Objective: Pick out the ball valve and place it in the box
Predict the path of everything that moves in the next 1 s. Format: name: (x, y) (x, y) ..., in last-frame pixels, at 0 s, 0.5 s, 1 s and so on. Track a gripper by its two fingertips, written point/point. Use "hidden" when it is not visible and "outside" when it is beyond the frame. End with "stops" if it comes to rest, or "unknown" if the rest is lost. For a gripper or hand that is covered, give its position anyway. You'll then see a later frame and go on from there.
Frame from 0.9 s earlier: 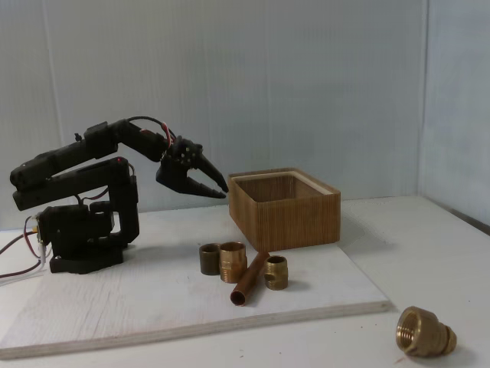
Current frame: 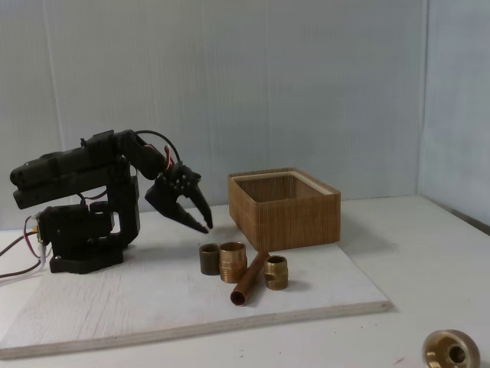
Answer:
brass threaded reducer fitting: (451, 354) (474, 361) (472, 361)
gripper: (213, 231)/(213, 231) (201, 240)/(201, 240) (201, 240)/(201, 240)

